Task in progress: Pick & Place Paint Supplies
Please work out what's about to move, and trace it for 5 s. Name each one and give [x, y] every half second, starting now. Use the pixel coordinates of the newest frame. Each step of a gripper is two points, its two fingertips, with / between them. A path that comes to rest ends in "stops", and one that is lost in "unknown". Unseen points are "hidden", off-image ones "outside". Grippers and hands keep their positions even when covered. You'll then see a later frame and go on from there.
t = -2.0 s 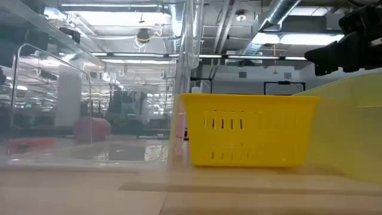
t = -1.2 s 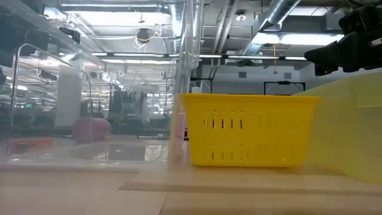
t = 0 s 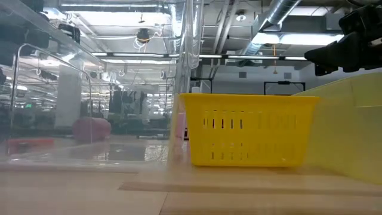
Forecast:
robot's left gripper: [36, 2]/[35, 2] outside outside outside outside outside outside [106, 5]/outside stops
robot's right gripper: [305, 57]/[304, 57] [304, 57]/[304, 57] [311, 1]/[310, 2] outside outside [293, 7]/[305, 15] [291, 61]/[303, 64] [301, 97]/[315, 98] [303, 121]/[315, 120] [306, 131]/[317, 128] [305, 134]/[316, 131]

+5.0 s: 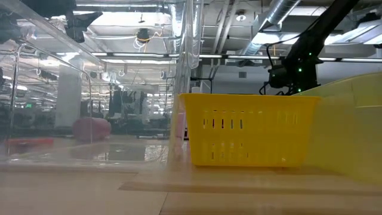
dark green paint bottle: hidden hidden hidden hidden hidden [261, 50] [235, 10] [240, 2] [238, 2] [237, 2] [233, 4]
robot's left gripper: [105, 7]/outside [105, 5]/outside [105, 3]/outside [105, 3]/outside [106, 1]/outside outside outside outside outside outside outside
robot's right gripper: [305, 134]/[316, 131] [306, 136]/[317, 132] [306, 140]/[319, 138] [305, 142]/[317, 140] [284, 113]/[296, 119] [258, 46]/[262, 60] [241, 14]/[242, 27] [240, 0]/[238, 13] outside/[234, 13] outside/[231, 12] outside/[230, 11]

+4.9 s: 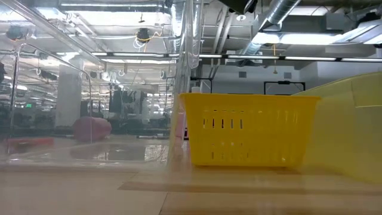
dark green paint bottle: [235, 2] [222, 9] [199, 11] [170, 9] [140, 7] [138, 20] [148, 41] [142, 62] [138, 77] [138, 78] [137, 80]
yellow slotted basket: [249, 129] [249, 129] [249, 129] [249, 129] [249, 129] [249, 129] [251, 129] [258, 129] stops
robot's left gripper: outside outside outside outside outside outside outside [159, 2]/outside [154, 17]/[155, 3] [151, 6]/outside outside
robot's right gripper: outside/[231, 12] outside/[225, 8] outside outside outside outside outside outside stops

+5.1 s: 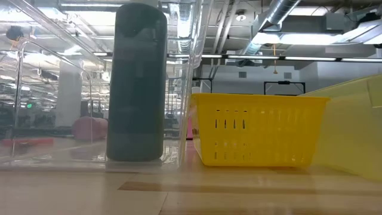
robot's left gripper: outside outside outside [136, 5]/[140, 5] [132, 39]/[140, 38] [133, 58]/[142, 57] [120, 81]/[136, 80] [98, 95]/[121, 97] [94, 115]/[117, 114] [95, 124]/[118, 122] [95, 125]/[117, 123]
robot's right gripper: outside outside outside outside outside outside/[257, 0] outside/[257, 0] outside/[258, 1] stops

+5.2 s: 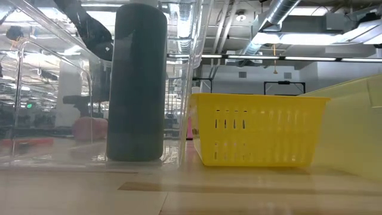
red paint bottle: [92, 130] [92, 130] [107, 126] hidden hidden hidden hidden hidden hidden hidden hidden
robot's left gripper: [94, 125]/[115, 124] [95, 131]/[111, 130] [105, 127]/[113, 127] [138, 73]/[144, 71] [141, 67]/[147, 67] [148, 81]/[154, 81] [146, 81]/[154, 81] [146, 78]/[156, 78] [154, 51]/[161, 49] [151, 46]/[153, 41] [153, 66]/[148, 63]

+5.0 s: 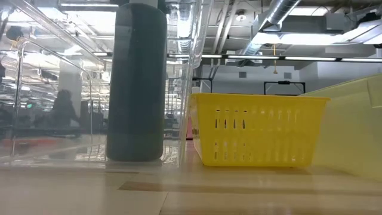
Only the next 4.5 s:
robot's left gripper: [153, 68]/[148, 65] [152, 78]/[148, 76] [145, 86]/[141, 84] [146, 85]/[144, 84] [146, 85]/[145, 84] [141, 76]/[140, 75] [133, 50]/[133, 48] [143, 14]/[144, 8] outside outside

